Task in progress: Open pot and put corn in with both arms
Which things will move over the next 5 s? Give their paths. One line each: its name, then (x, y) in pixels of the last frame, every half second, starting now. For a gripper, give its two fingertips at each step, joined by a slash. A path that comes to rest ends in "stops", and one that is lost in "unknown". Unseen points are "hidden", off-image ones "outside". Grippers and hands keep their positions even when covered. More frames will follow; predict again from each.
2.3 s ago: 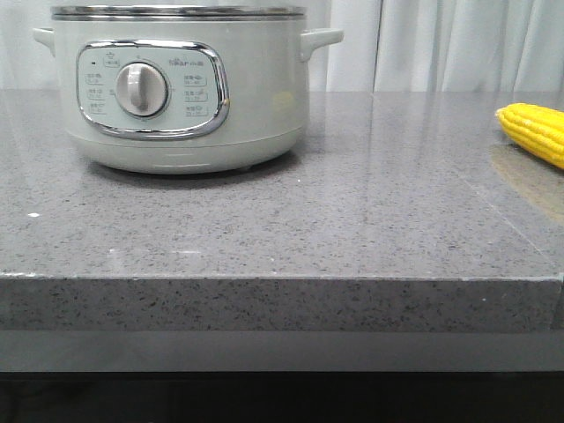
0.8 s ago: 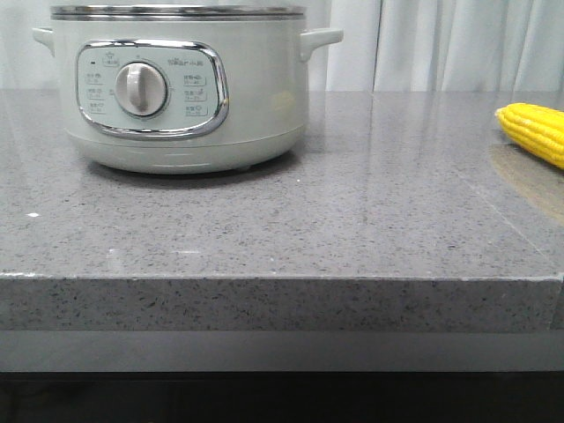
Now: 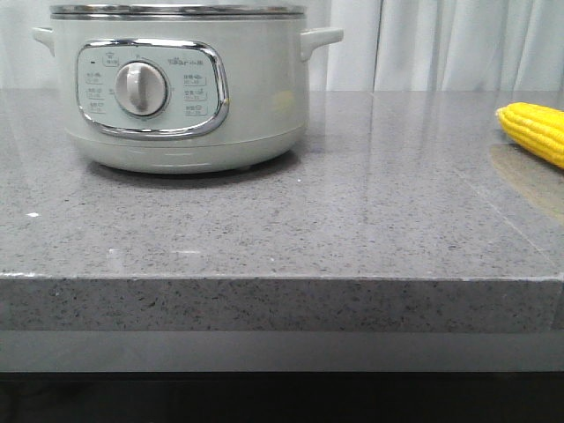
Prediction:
robot's right gripper: outside outside outside outside outside outside outside outside outside outside (553, 102)/outside

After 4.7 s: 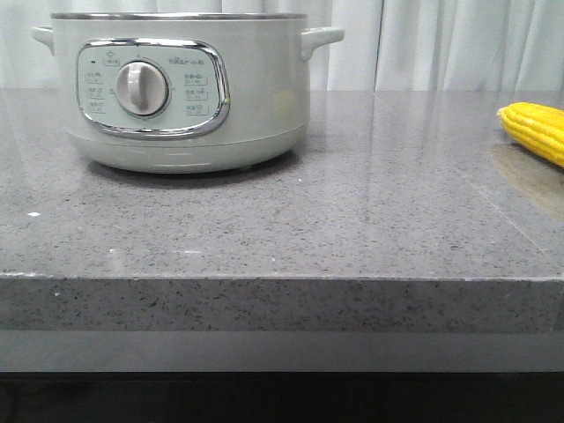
yellow corn cob: (543, 134) (544, 134) (541, 129) (532, 45) (428, 29) (325, 13) (233, 3) (181, 9) hidden hidden hidden
robot's right gripper: outside (539, 116)/outside (543, 133)/outside (536, 53)/outside outside outside outside (207, 27)/(242, 30) outside outside outside

